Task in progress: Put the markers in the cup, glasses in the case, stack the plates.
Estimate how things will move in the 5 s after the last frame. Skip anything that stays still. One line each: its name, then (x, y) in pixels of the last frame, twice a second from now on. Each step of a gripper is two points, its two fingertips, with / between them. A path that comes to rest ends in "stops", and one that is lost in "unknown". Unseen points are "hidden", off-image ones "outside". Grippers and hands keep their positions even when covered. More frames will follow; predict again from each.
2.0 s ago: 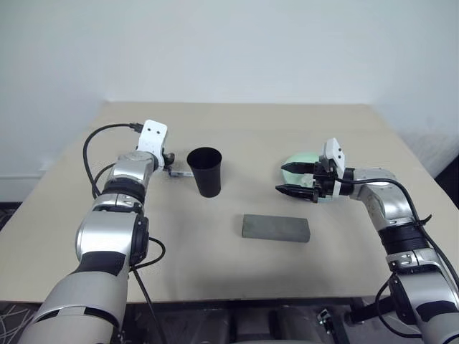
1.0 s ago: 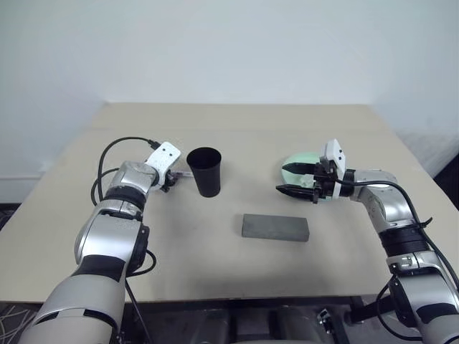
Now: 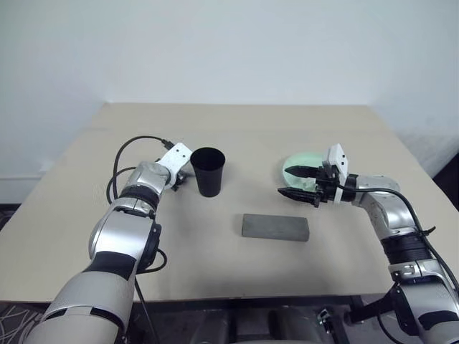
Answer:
white marker with blue cap: (191, 174) (191, 174) (191, 174) (192, 178) (181, 191) (182, 192) stops
left gripper: (181, 171)/(183, 178) (170, 170)/(172, 176) (184, 166)/(184, 174) (184, 170)/(185, 176) (174, 178)/(177, 184) (165, 174)/(170, 186) (155, 167)/(162, 188) (157, 166)/(162, 191) (162, 175)/(168, 198) (171, 183)/(178, 205) (181, 186)/(191, 206)
right gripper: (284, 170)/(278, 190) (284, 169)/(278, 189) (283, 170)/(276, 190) (286, 170)/(279, 190) (286, 171)/(278, 190) (284, 175)/(276, 194) (283, 181)/(273, 198) (282, 189)/(269, 208) (270, 189)/(258, 213) (258, 192)/(247, 221) (261, 191)/(250, 219)

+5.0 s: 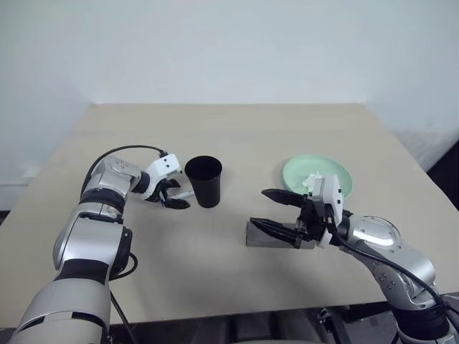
white marker with blue cap: (185, 194) (185, 194) (200, 164) (215, 133) (227, 108) (224, 122) (221, 135) (219, 138) (222, 129) (221, 139) (215, 178)
left gripper: (181, 186)/(191, 206) (181, 193)/(184, 198) (197, 164)/(201, 168) (212, 135)/(218, 139) (224, 113)/(231, 115) (221, 126)/(228, 128) (218, 139)/(224, 141) (217, 140)/(223, 143) (219, 133)/(227, 135) (218, 135)/(225, 140) (213, 131)/(231, 141)
right gripper: (261, 191)/(250, 219) (263, 191)/(251, 219) (260, 187)/(250, 214) (258, 182)/(249, 210) (257, 178)/(249, 206) (257, 176)/(249, 204) (257, 175)/(249, 203) (258, 174)/(250, 203) (257, 174)/(249, 202) stops

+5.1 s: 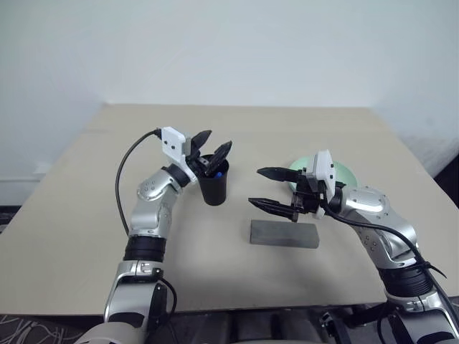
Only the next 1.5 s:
left gripper: (212, 130)/(232, 141) (209, 138)/(229, 152) (207, 160)/(225, 176) (205, 181)/(222, 200)
right gripper: (257, 171)/(248, 199) (282, 176)/(271, 200) (314, 183)/(301, 202) (346, 190)/(331, 203)

